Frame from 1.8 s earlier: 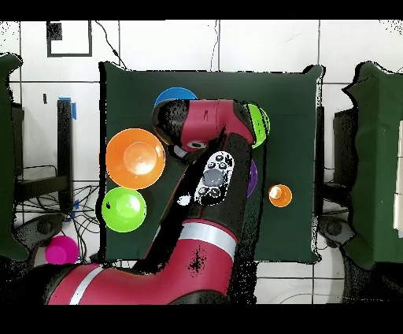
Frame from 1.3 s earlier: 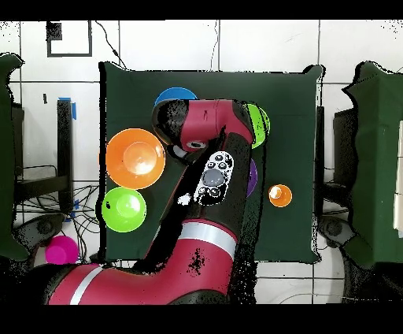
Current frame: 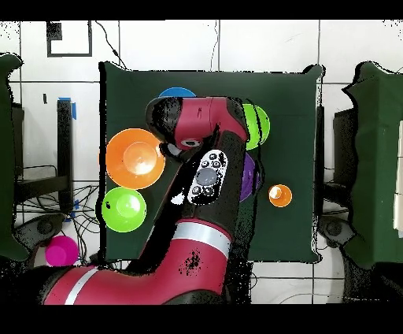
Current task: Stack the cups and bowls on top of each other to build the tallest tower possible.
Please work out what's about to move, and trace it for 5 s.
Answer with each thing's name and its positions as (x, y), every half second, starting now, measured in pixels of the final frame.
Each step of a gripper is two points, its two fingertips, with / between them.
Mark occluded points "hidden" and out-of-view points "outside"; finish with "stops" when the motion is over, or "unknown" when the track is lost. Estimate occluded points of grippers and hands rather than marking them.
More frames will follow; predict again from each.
gripper: (206, 160)/(214, 167) (201, 159)/(209, 167) (196, 163)/(205, 171) (189, 161)/(198, 168) (186, 154)/(195, 161) (176, 143)/(185, 152) (151, 126)/(161, 135) (137, 117)/(149, 127) (144, 129)/(156, 139) (146, 140)/(157, 150) (141, 140)/(151, 151)

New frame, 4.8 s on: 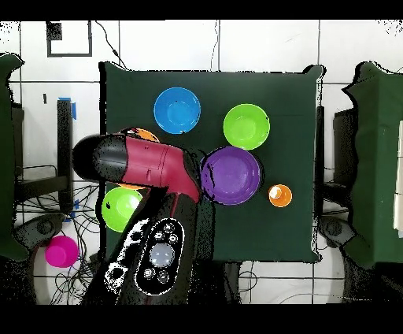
gripper: (144, 139)/(154, 150) (141, 141)/(150, 152) (144, 136)/(153, 147) (149, 123)/(158, 133) (151, 132)/(159, 142) (142, 154)/(151, 163) (135, 160)/(144, 170) (149, 160)/(157, 170) (165, 164)/(173, 174) (169, 162)/(177, 172) (161, 159)/(169, 169)

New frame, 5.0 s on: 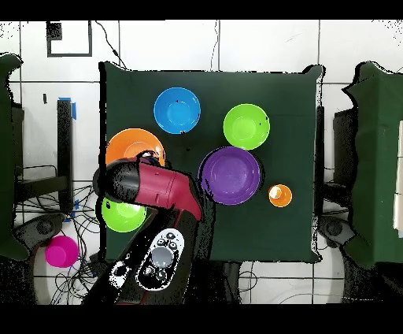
gripper: (162, 159)/(170, 169) (157, 155)/(165, 165) (158, 154)/(166, 165) (157, 154)/(166, 164) (156, 154)/(165, 164) (155, 153)/(163, 164) (154, 153)/(163, 163) (154, 152)/(162, 163) (155, 152)/(163, 162) (149, 154)/(158, 165) (135, 167)/(143, 177)

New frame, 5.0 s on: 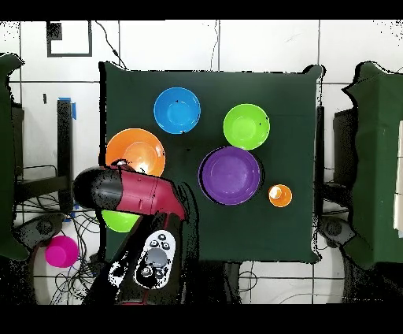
gripper: (134, 168)/(143, 178) (133, 169)/(141, 179) (133, 169)/(141, 178) (137, 164)/(146, 174) (154, 149)/(163, 160) (166, 144)/(174, 155) (175, 140)/(182, 150) (171, 145)/(179, 155) (160, 149)/(168, 158) (165, 152)/(174, 162) (176, 141)/(185, 152)

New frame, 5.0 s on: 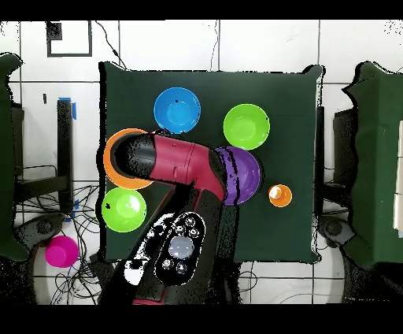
gripper: (176, 141)/(185, 152) (174, 141)/(183, 151) (165, 145)/(173, 155) (162, 146)/(171, 156) (173, 138)/(181, 148) (174, 141)/(181, 150) (166, 143)/(174, 153) (152, 148)/(161, 158) (149, 145)/(158, 155) (150, 144)/(159, 154) (153, 148)/(162, 157)

